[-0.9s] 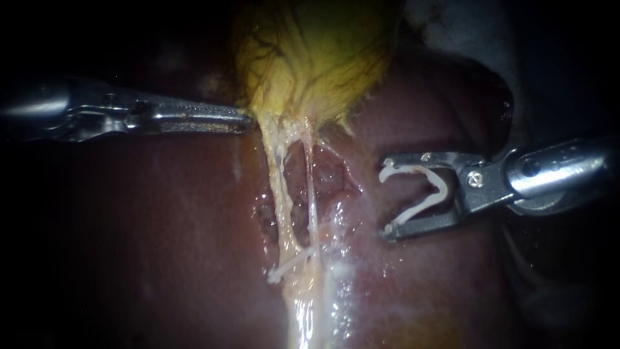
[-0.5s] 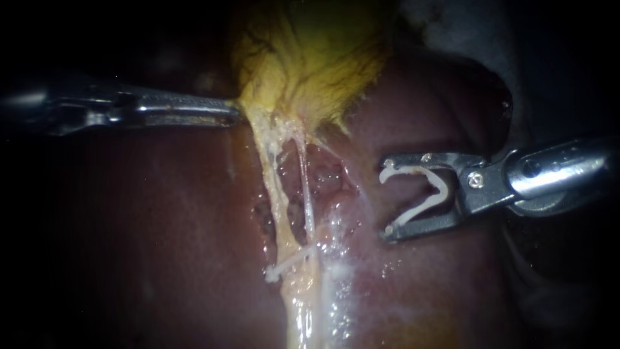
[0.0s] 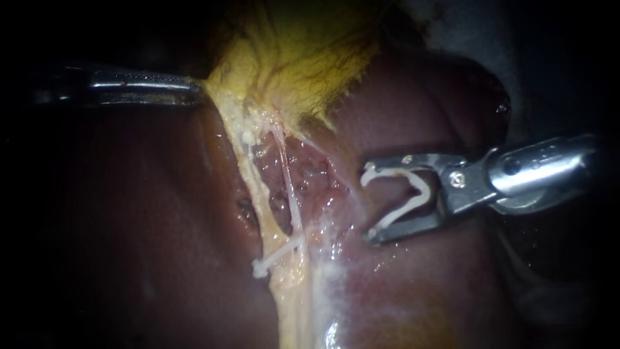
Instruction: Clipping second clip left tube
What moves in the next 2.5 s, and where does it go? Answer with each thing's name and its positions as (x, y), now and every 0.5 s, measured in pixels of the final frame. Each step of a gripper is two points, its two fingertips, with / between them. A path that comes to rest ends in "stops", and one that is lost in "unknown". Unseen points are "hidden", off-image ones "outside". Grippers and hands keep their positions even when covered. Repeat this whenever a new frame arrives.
white polymer clip: (396, 201) (358, 211) (320, 222) (286, 223) (273, 247) (270, 255)
right gripper: (364, 166)/(367, 239) (328, 181)/(333, 248) (292, 196)/(299, 257) (257, 204)/(264, 255) (241, 231)/(251, 282) (237, 246)/(246, 288)

